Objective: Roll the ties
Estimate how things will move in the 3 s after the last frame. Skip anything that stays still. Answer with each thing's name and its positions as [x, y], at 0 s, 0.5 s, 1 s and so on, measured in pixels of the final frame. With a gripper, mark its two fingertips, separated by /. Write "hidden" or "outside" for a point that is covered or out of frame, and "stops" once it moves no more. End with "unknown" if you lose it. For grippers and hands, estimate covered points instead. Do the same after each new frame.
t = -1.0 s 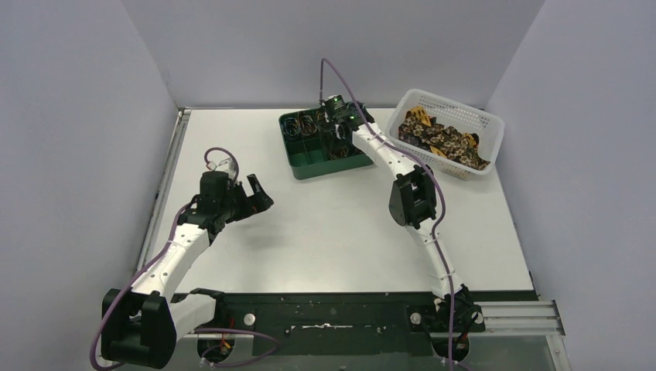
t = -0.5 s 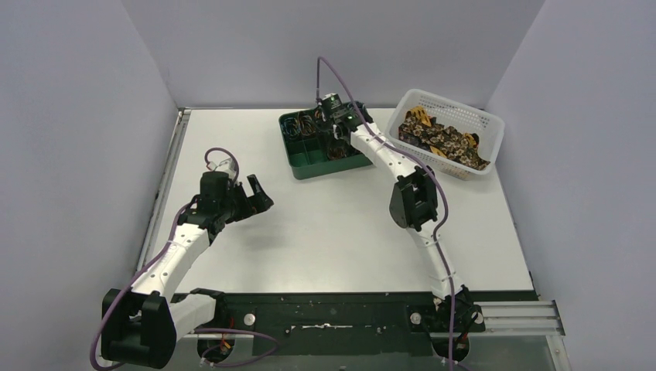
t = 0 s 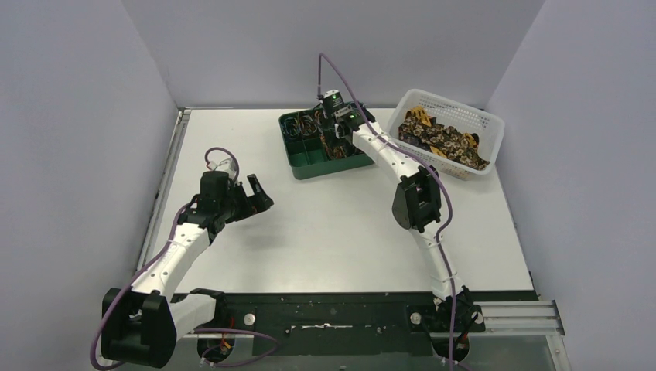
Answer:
robot's left gripper: [246, 210]/[272, 201] [246, 211]/[272, 202] [246, 211]/[272, 202] [246, 212]/[272, 203] [246, 211]/[272, 202] [230, 199]/[258, 189] [208, 194]/[238, 182]
robot's right gripper: [331, 144]/[338, 141] [334, 144]/[341, 141] [337, 147]/[340, 146] [336, 147]/[342, 146] [326, 141]/[348, 134] [360, 156]/[392, 151] [385, 185]/[417, 187]

